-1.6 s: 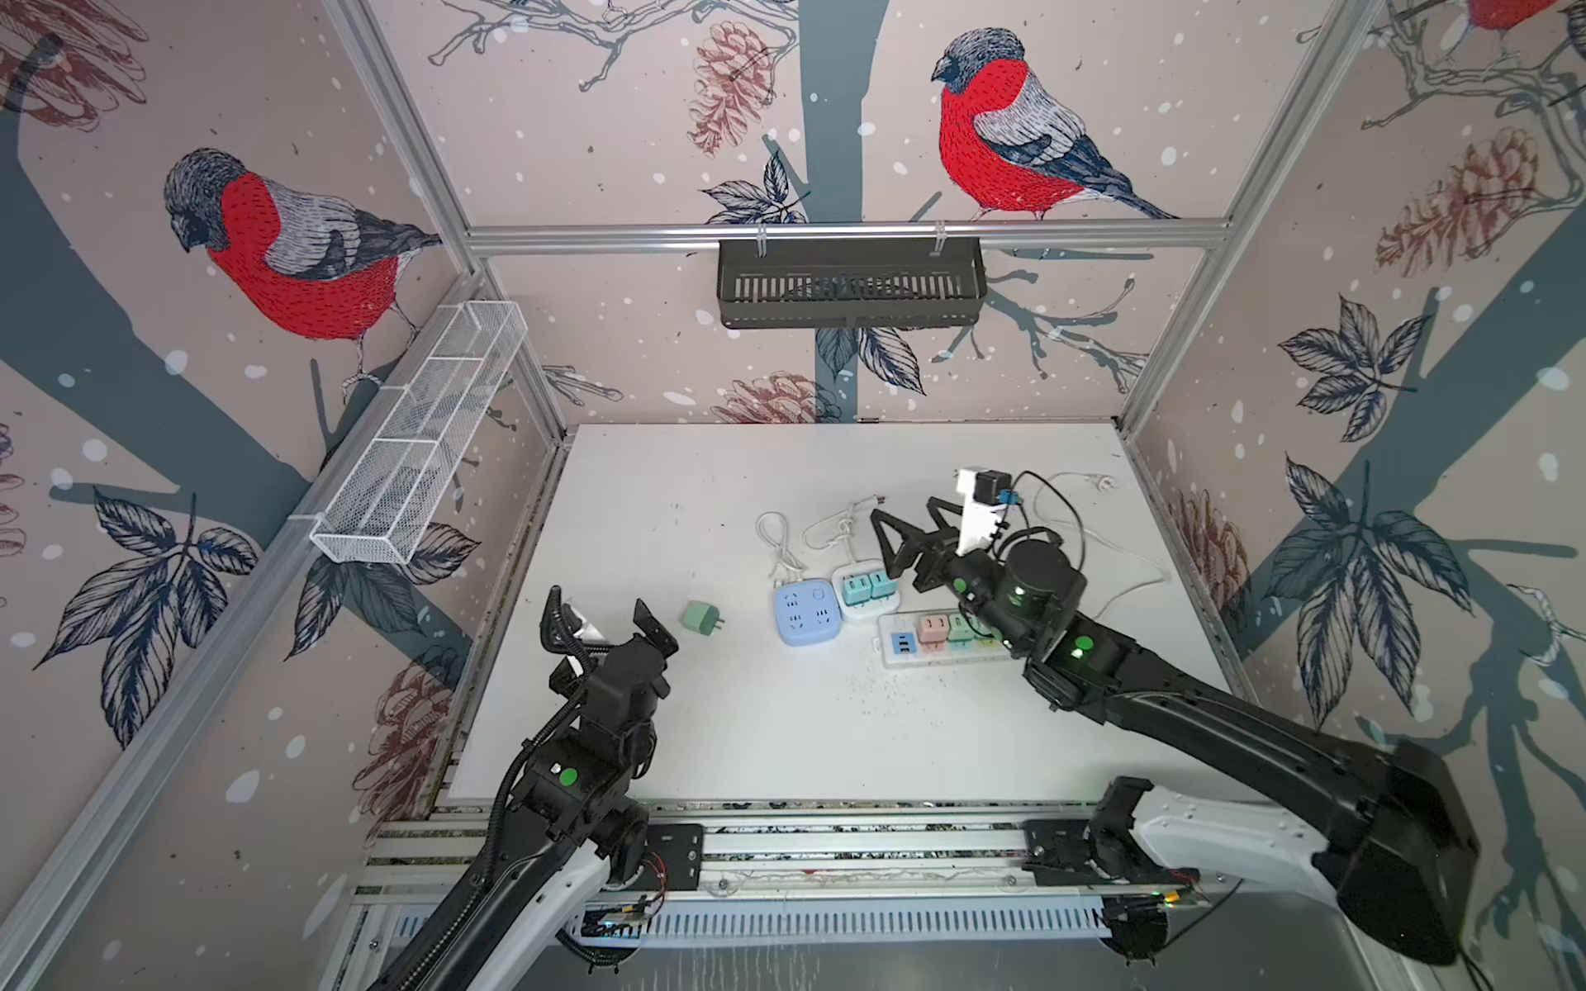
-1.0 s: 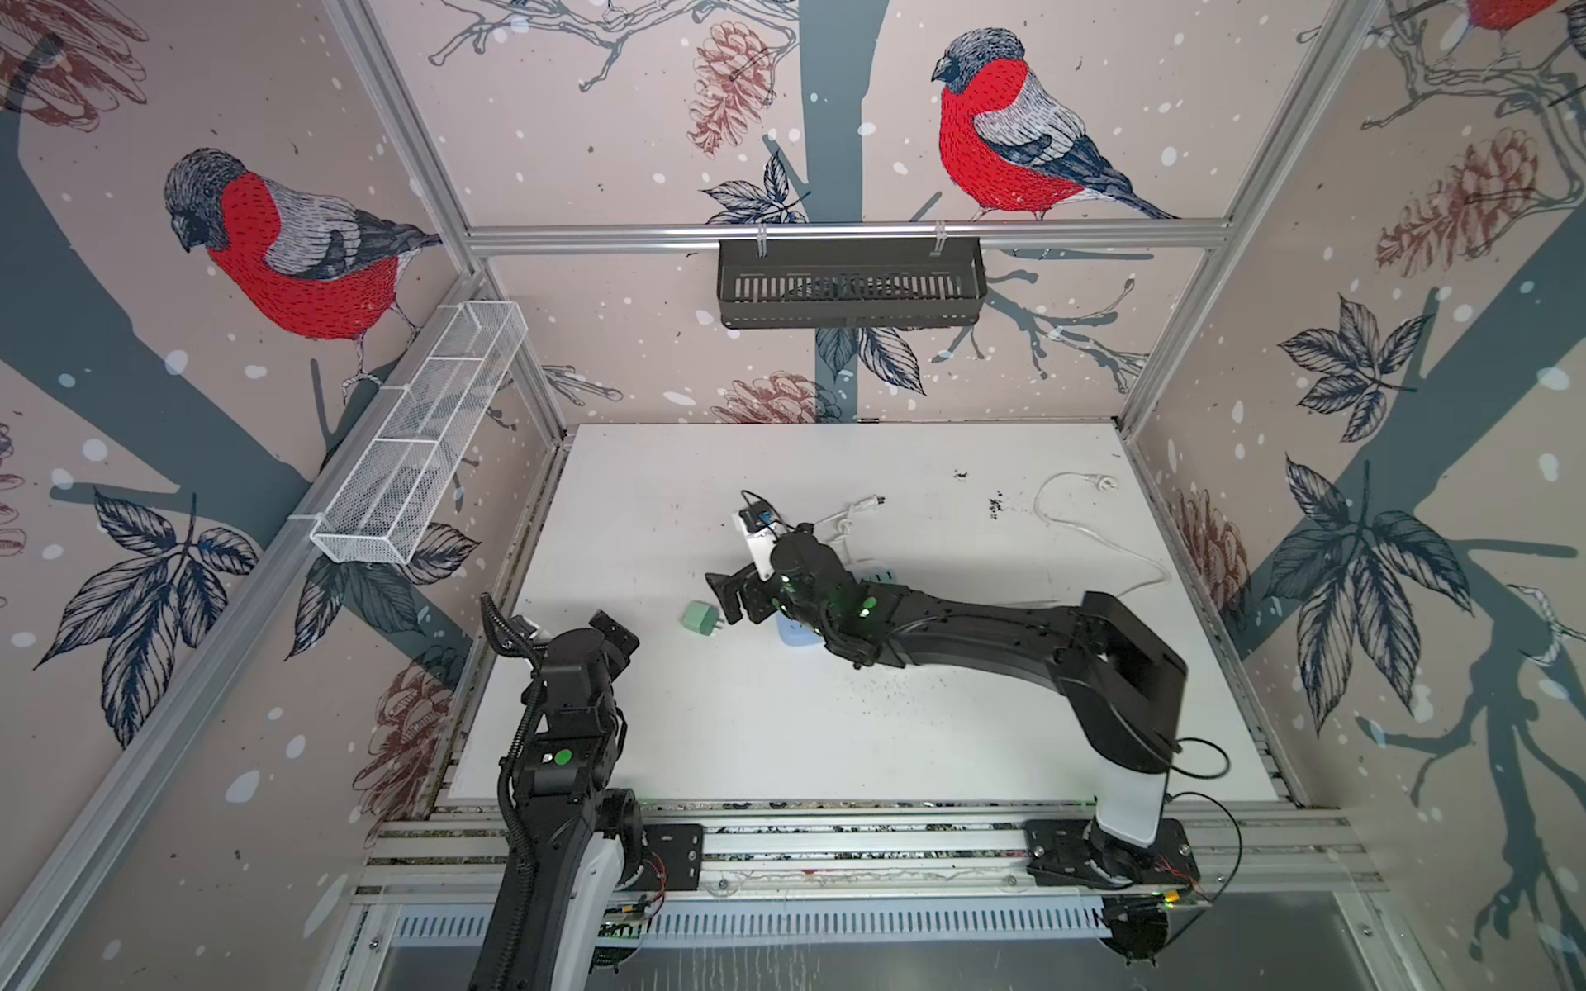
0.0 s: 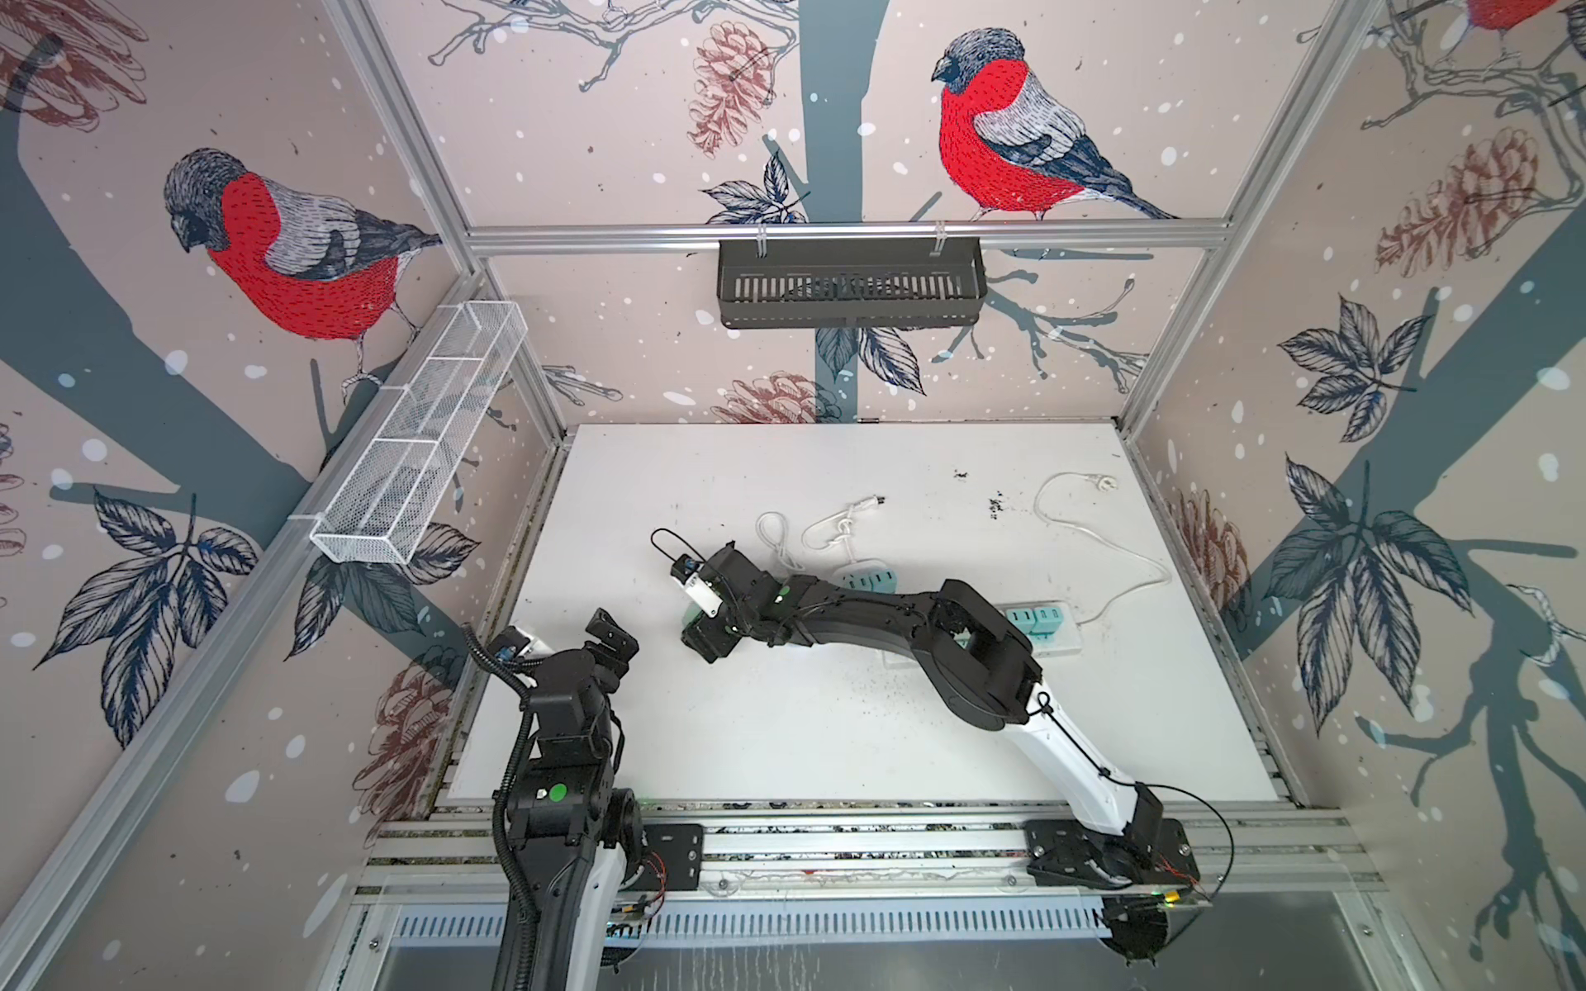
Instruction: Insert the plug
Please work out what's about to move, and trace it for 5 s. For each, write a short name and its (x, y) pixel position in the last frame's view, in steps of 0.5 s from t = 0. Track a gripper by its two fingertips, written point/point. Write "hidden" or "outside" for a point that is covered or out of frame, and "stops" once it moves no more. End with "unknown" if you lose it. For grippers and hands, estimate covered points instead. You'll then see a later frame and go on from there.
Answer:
green plug adapter: hidden hidden hidden (778, 619) (871, 624) (942, 628) (934, 642) (932, 644) (930, 646) (929, 645) (921, 635)
robot's left gripper: (555, 663)/(601, 613) (555, 662)/(601, 613) (562, 662)/(609, 615) (584, 641)/(634, 607) (688, 607)/(730, 607) (806, 626)/(841, 657) (884, 643)/(917, 679) (893, 635)/(927, 667) (908, 632)/(941, 664) (926, 643)/(948, 665) (929, 647)/(943, 661)
robot's right gripper: (681, 642)/(710, 609) (682, 638)/(702, 615) (701, 640)/(718, 619) (767, 633)/(787, 612) (856, 640)/(877, 620) (928, 634)/(953, 617) (911, 657)/(933, 634) stops

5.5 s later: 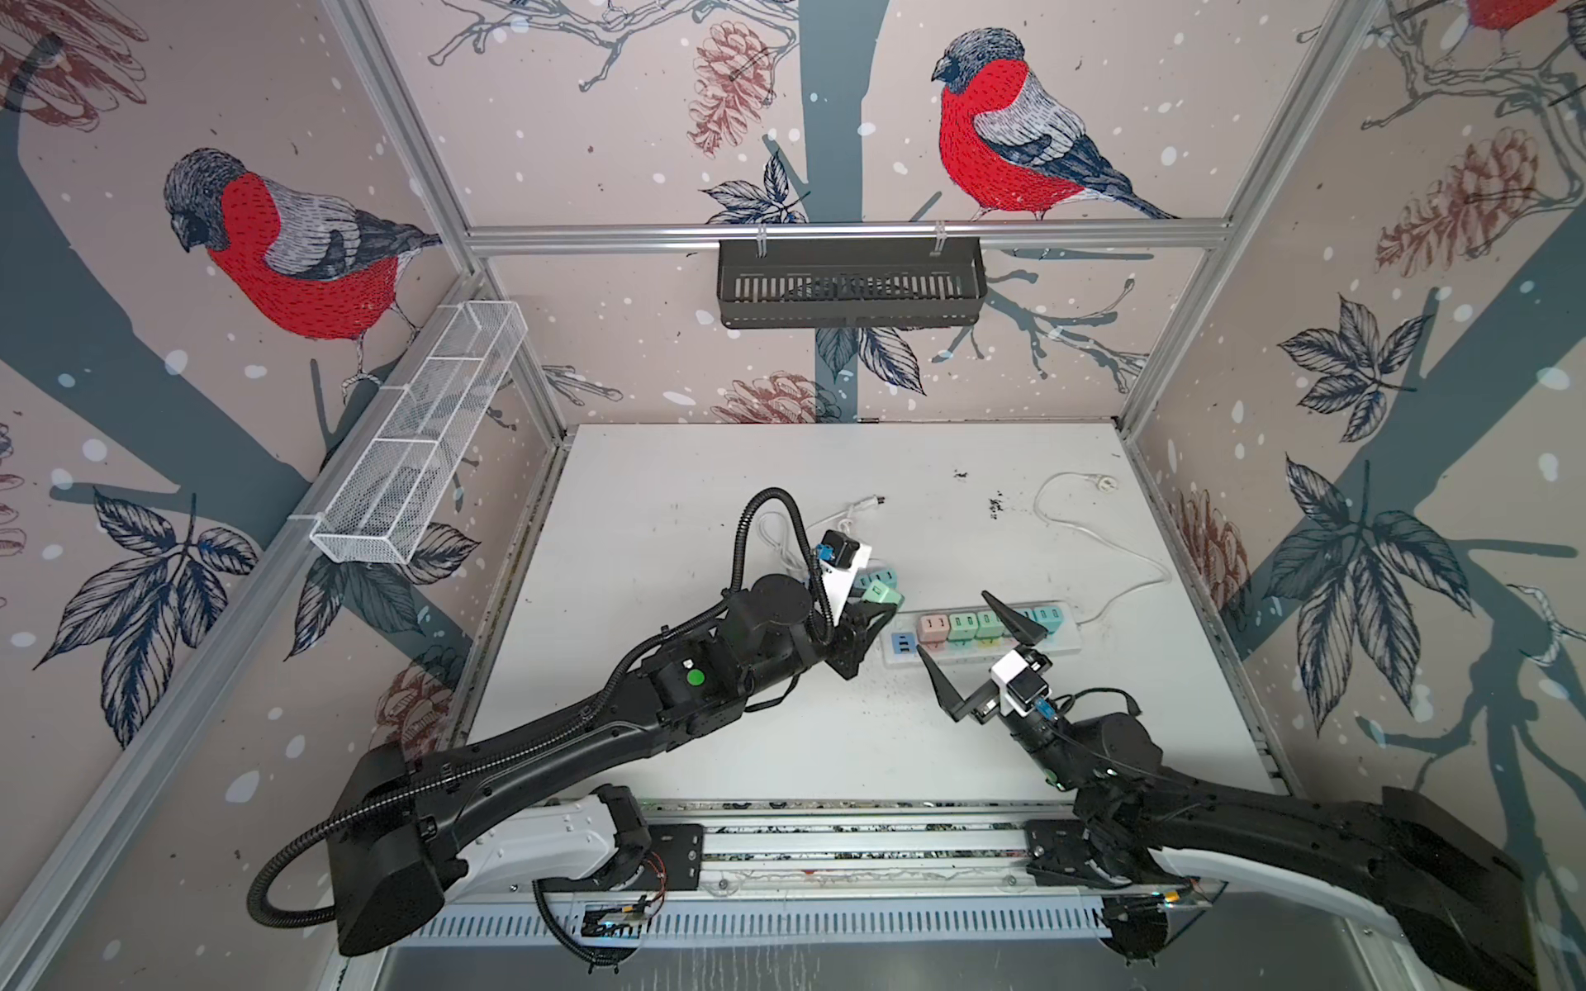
green plug adapter: (877, 592) hidden hidden hidden hidden hidden hidden hidden hidden (818, 602) (818, 603)
robot's left gripper: (878, 596)/(894, 608) (826, 588)/(842, 602) (802, 579)/(814, 593) (824, 588)/(832, 605) stops
robot's right gripper: (920, 645)/(982, 594) (1004, 574)/(1068, 571) (1079, 564)/(1131, 594) (1061, 572)/(1112, 600) stops

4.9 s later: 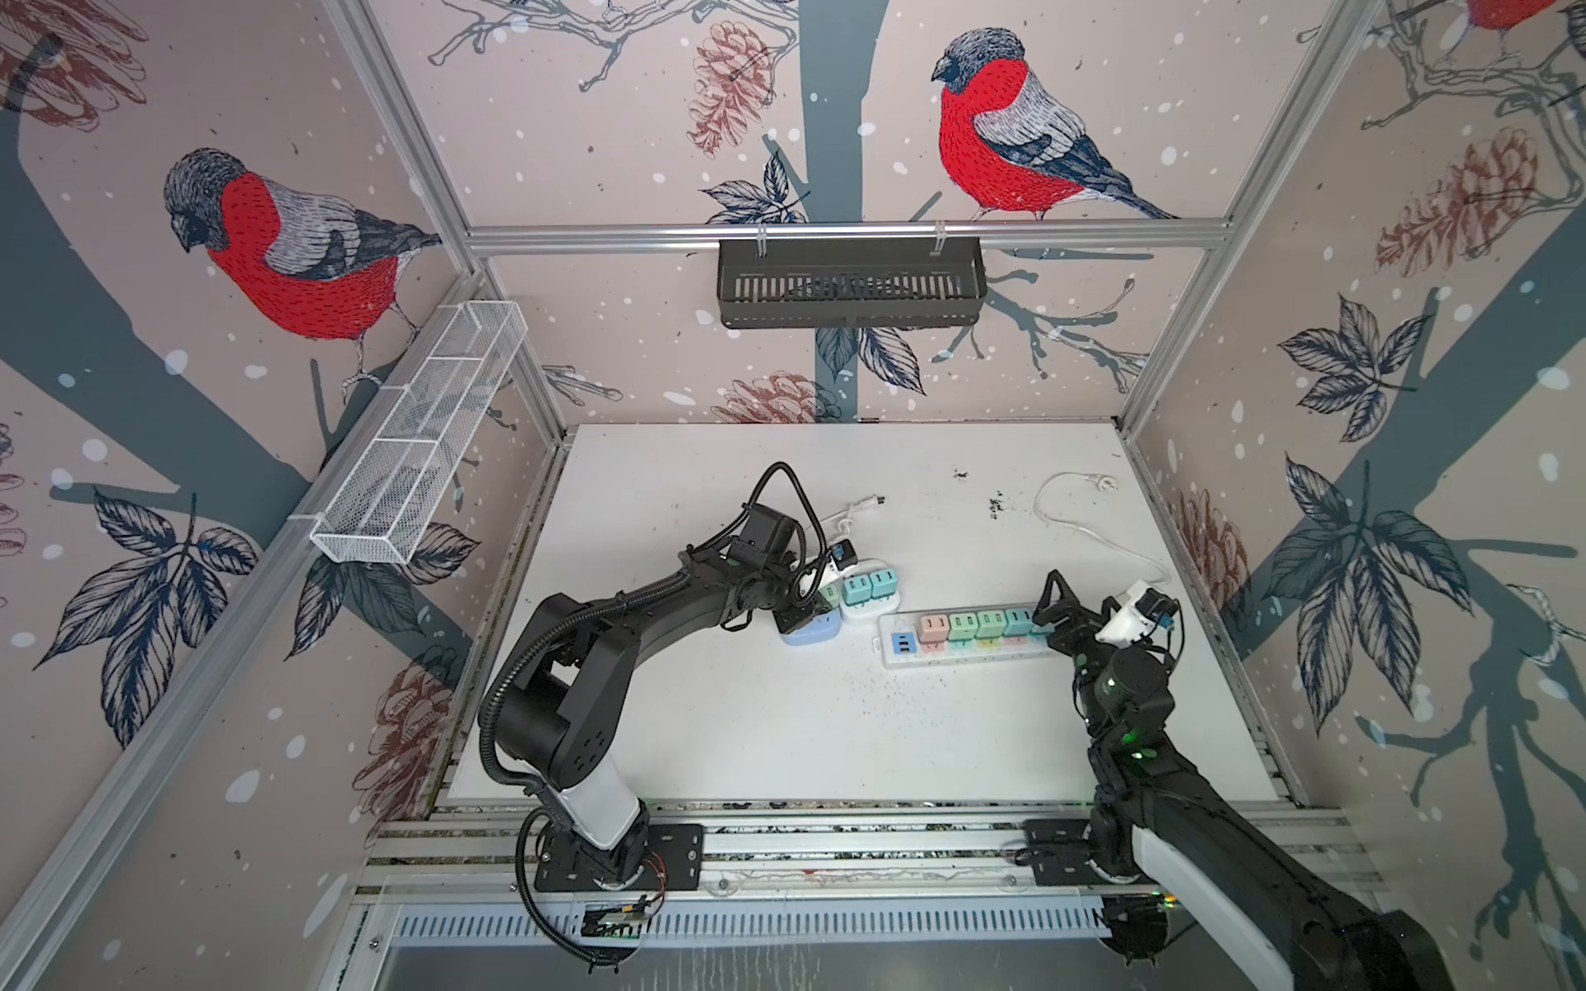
robot's left gripper: (822, 594)/(829, 609) (821, 597)/(827, 612) (822, 596)/(828, 611) (824, 595)/(829, 611) (825, 595)/(831, 610) (829, 587)/(835, 602) (830, 585)/(836, 600) (828, 601)/(834, 614) (828, 599)/(834, 613) (810, 585)/(826, 617) (751, 538)/(798, 589)
robot's right gripper: (1055, 573)/(1106, 599) (1055, 573)/(1106, 599) (1055, 573)/(1106, 599) (1055, 573)/(1106, 599) (1055, 573)/(1106, 599) (1055, 573)/(1106, 599) (1055, 573)/(1106, 599) (1054, 573)/(1106, 599) (1055, 573)/(1106, 598) (1054, 574)/(1106, 599) (1069, 541)/(1120, 569)

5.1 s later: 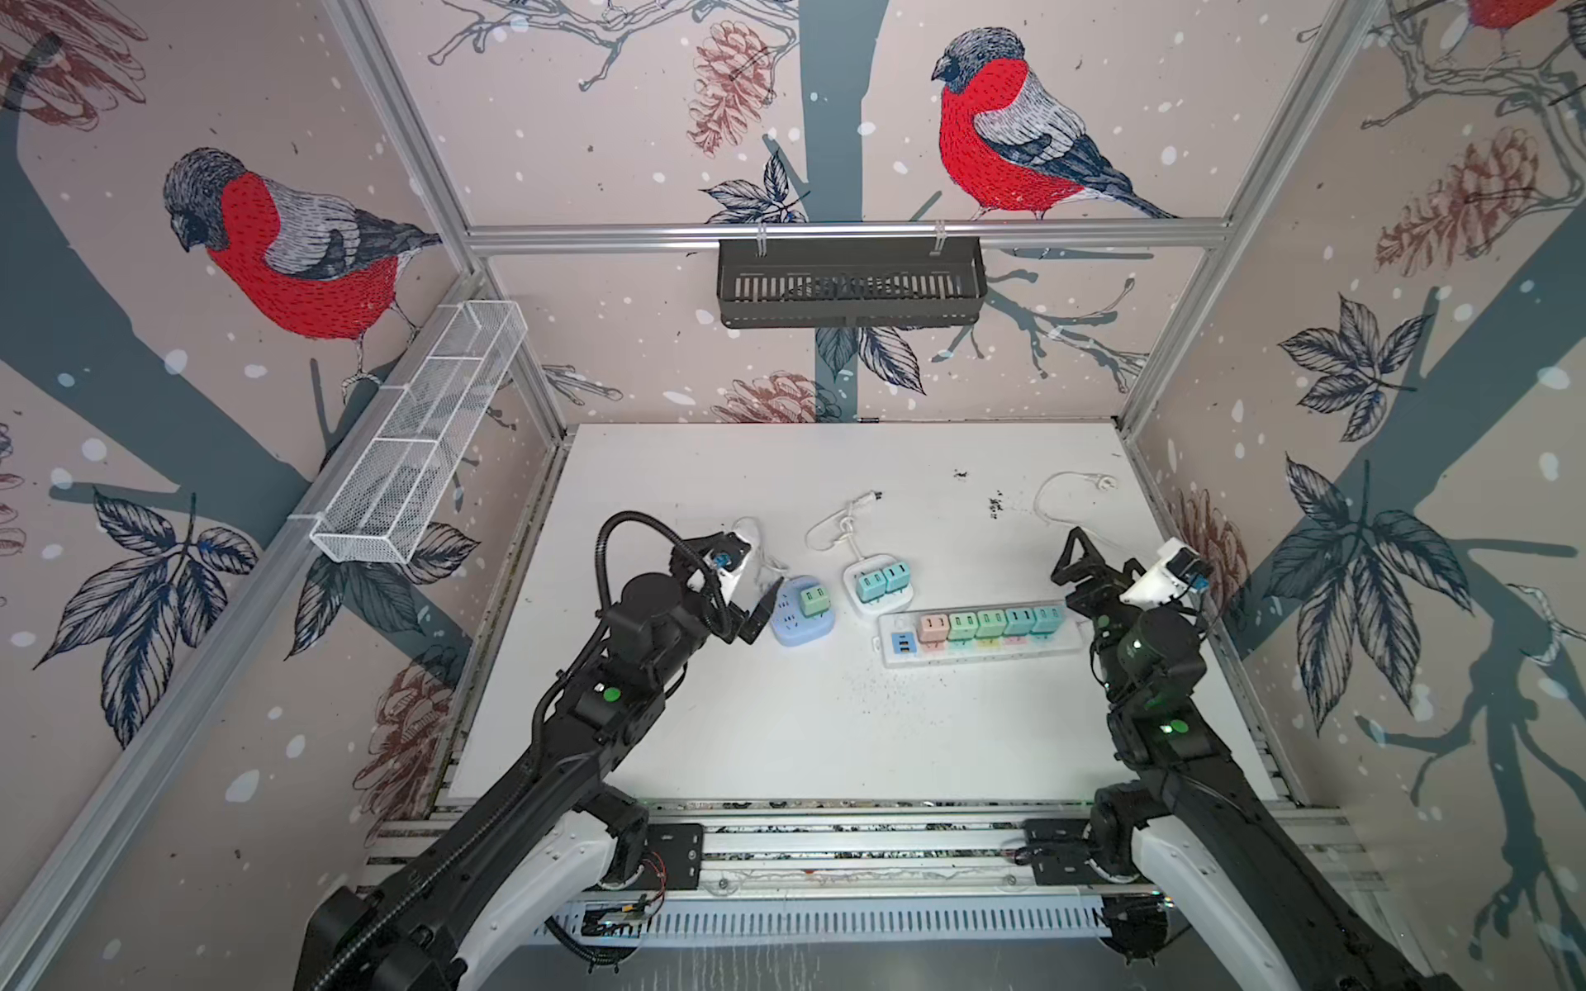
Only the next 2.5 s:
robot's left gripper: (720, 535)/(777, 577) (596, 577)/(664, 567) (599, 591)/(663, 581) (608, 591)/(669, 585) (600, 561)/(662, 551) unknown
robot's right gripper: (1077, 530)/(1129, 560) (1107, 535)/(1170, 571) (1087, 573)/(1151, 601) (1049, 546)/(1113, 558) (1052, 548)/(1117, 560) unknown

